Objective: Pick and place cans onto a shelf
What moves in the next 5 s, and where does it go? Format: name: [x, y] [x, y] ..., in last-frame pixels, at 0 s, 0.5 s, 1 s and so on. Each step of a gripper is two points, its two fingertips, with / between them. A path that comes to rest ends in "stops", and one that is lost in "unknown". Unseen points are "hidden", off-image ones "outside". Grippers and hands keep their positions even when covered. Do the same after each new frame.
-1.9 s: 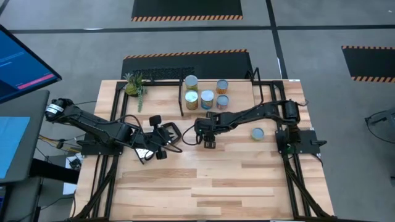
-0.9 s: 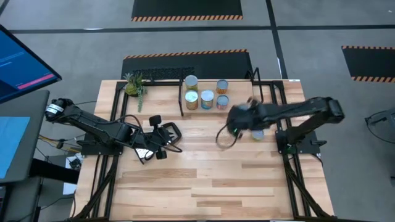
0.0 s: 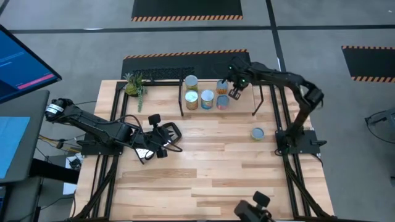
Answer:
robot's right gripper: [236, 87]/[236, 87] [232, 91]/[232, 90] [234, 92]/[235, 90] [235, 89]/[237, 87] [246, 120]/[247, 118] [257, 130]/[260, 127] [256, 139]/[262, 132] [252, 139]/[258, 134] [253, 137]/[256, 134] [236, 135]/[236, 135] [239, 106]/[239, 106]

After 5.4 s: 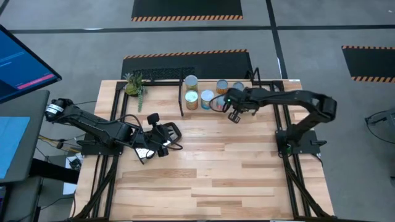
robot's left gripper: [173, 131]/[174, 133] [173, 131]/[174, 133] [173, 131]/[174, 133] [173, 131]/[174, 133] [173, 131]/[174, 133] [173, 133]/[174, 135] [171, 141]/[172, 143] [163, 149]/[163, 151] [154, 140]/[154, 141] [149, 145]/[149, 147] [152, 142]/[152, 144]
robot's right gripper: [236, 107]/[236, 107] [233, 107]/[234, 105] [233, 107]/[235, 103] [238, 103]/[241, 99] [237, 116]/[240, 113] [228, 167]/[229, 162] [228, 194]/[226, 188] [224, 170]/[222, 165] [244, 155]/[241, 151] [238, 141]/[235, 137] [237, 148]/[235, 144]

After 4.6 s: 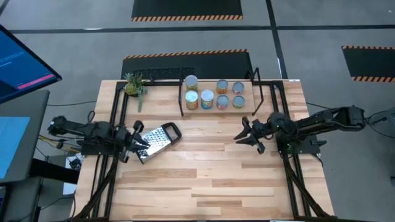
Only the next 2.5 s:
robot's right gripper: [237, 142]/[235, 138] [238, 149]/[236, 146] [241, 152]/[240, 148] stops

